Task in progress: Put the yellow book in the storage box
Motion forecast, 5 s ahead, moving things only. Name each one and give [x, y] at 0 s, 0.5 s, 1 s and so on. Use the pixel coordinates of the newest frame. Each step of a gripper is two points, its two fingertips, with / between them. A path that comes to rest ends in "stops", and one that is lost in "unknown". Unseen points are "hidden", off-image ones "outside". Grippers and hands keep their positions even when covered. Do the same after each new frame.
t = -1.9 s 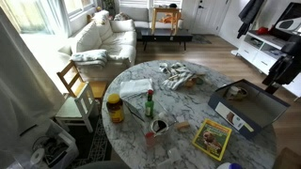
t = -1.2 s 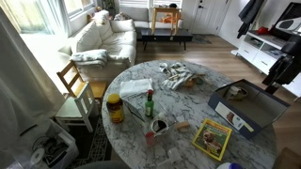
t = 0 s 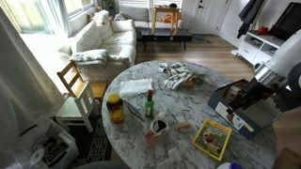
yellow book: [212, 139] [212, 139] [212, 139] [212, 139] [212, 139] [211, 139] [211, 139] [210, 139] [207, 140] stops
gripper: [242, 109]/[229, 113] [243, 116]/[229, 118] [246, 130]/[231, 131] [242, 135]/[226, 136] [235, 136]/[220, 134] [230, 134]/[220, 133] [232, 134]/[219, 132] [228, 134]/[218, 132] [223, 133]/[219, 132] [222, 132]/[218, 131] [225, 130]/[215, 128]

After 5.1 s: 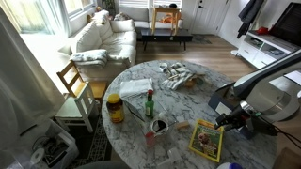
yellow book: [206, 140] [206, 140] [206, 140] [206, 140] [204, 137] [202, 132] [203, 122] [207, 111] [205, 100] [204, 93] [199, 84]
gripper: [225, 130]/[215, 128] [223, 129]/[215, 127] [222, 128]/[215, 127] [219, 128]/[218, 127] [214, 121]/[214, 121] [211, 112]/[211, 112] [209, 101]/[209, 101] [209, 90]/[209, 90] [209, 81]/[209, 81] [207, 64]/[207, 64] [205, 61]/[205, 61]

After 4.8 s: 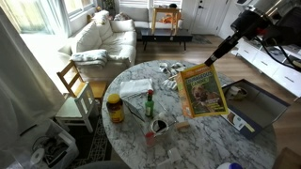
yellow book: [203, 91] [193, 76] [180, 83] [166, 91] [155, 94] [152, 92] [151, 93] [152, 92] [151, 89] [150, 89] [149, 94]
gripper: [207, 65]/[207, 65] [199, 47]/[199, 47] [188, 48]/[188, 48] [174, 63]/[174, 63] [163, 68]/[163, 68] [158, 61]/[158, 61] [158, 66]/[158, 66] [158, 62]/[158, 62] [158, 60]/[158, 60] [158, 61]/[158, 61] [156, 68]/[156, 68]

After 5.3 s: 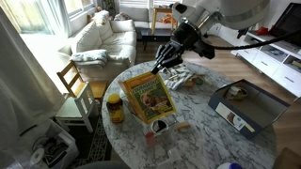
yellow book: [149, 97] [145, 102] [143, 102] [142, 102] [140, 102] [139, 104] [138, 105] [136, 105] [134, 105] stops
gripper: [153, 73]/[153, 73] [147, 78]/[147, 78] [142, 78]/[142, 78] [142, 78]/[142, 78] [143, 78]/[143, 78] [141, 76]/[141, 77] [138, 83]/[138, 83] [135, 84]/[135, 84] [131, 84]/[131, 85] [127, 86]/[127, 86] [122, 86]/[122, 86]

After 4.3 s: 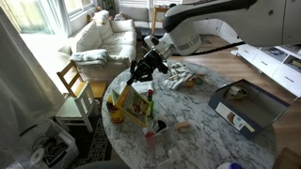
gripper: [129, 85]/[129, 85] [124, 86]/[124, 86] [123, 86]/[123, 86] [127, 85]/[127, 85] [128, 87]/[128, 88] [130, 88]/[131, 89] [127, 74]/[135, 83] [134, 55]/[145, 65] [143, 46]/[151, 55] [152, 44]/[158, 49] [158, 41]/[164, 45]

